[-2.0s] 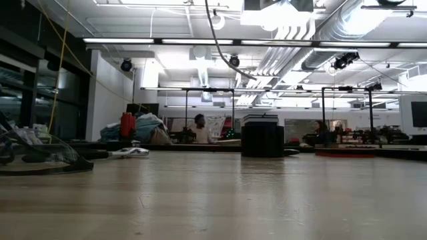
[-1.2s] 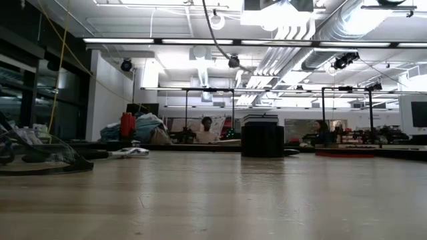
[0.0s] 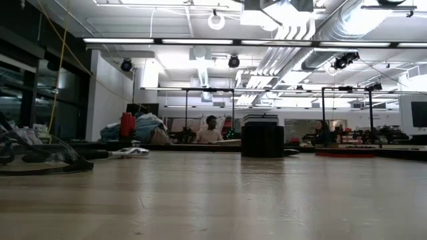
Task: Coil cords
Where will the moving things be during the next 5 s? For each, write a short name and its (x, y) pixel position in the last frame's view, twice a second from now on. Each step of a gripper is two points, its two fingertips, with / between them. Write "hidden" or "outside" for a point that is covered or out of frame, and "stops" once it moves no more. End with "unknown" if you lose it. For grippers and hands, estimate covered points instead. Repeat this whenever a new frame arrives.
grey cord: (257, 8) hidden (168, 80) (220, 49) (174, 69) (204, 26) (197, 40) (219, 55) (213, 57) (197, 60) (204, 59)

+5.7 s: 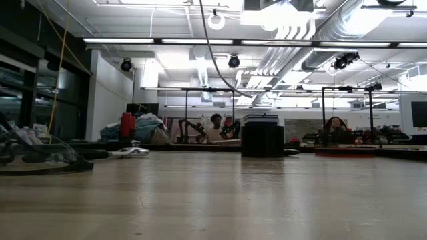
grey cord: (213, 59) (198, 53) (189, 48) (195, 48) (186, 43) (177, 35) (171, 31) (176, 35) (175, 30) (151, 48) (153, 70)
robot's left gripper: outside outside outside outside outside outside outside outside outside outside (120, 23)/(120, 23)

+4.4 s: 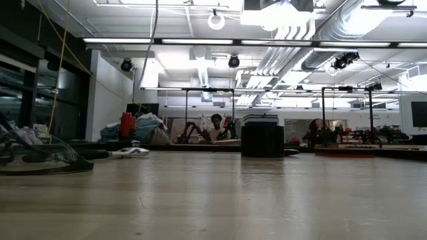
grey cord: (150, 44) (153, 66) (165, 76) (201, 62) (208, 76) (206, 81) (208, 83) (209, 81) (209, 79) (219, 79) (217, 79)
black roll of strap tape: hidden hidden (136, 25) (168, 12) (176, 11) (178, 9) (179, 9) (179, 9) (175, 12) (167, 13) hidden
robot's left gripper: outside (122, 15)/(122, 15) (141, 6)/(141, 6) outside outside outside outside outside outside outside outside
robot's right gripper: outside outside outside outside (199, 0)/(200, 6) (198, 7)/(200, 11) (198, 9)/(199, 12) (199, 11)/(199, 11) (203, 2)/(203, 2) (212, 0)/(212, 0) outside

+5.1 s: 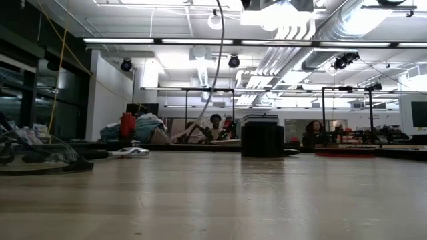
grey cord: (216, 79) (201, 61) (213, 47) (211, 35) (185, 35) (201, 27) (202, 32) (202, 35) stops

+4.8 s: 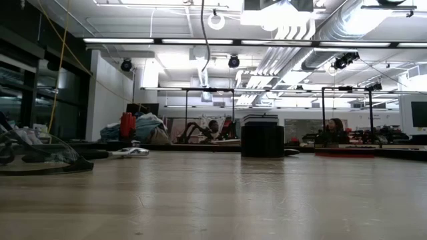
grey cord: (205, 36) (206, 33) (190, 30) (189, 26) (190, 26) (199, 33) (202, 33) (205, 31) (212, 32) stops

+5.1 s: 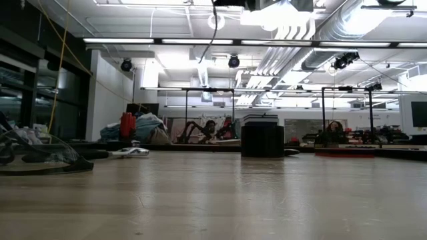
grey cord: (214, 35) (212, 33) (213, 33) (206, 27) (188, 14) (170, 2) hidden hidden hidden hidden hidden
robot's right gripper: outside/(216, 3) (212, 3)/(215, 8) (212, 6)/(214, 9) (211, 3)/(211, 3) outside outside outside outside outside outside outside

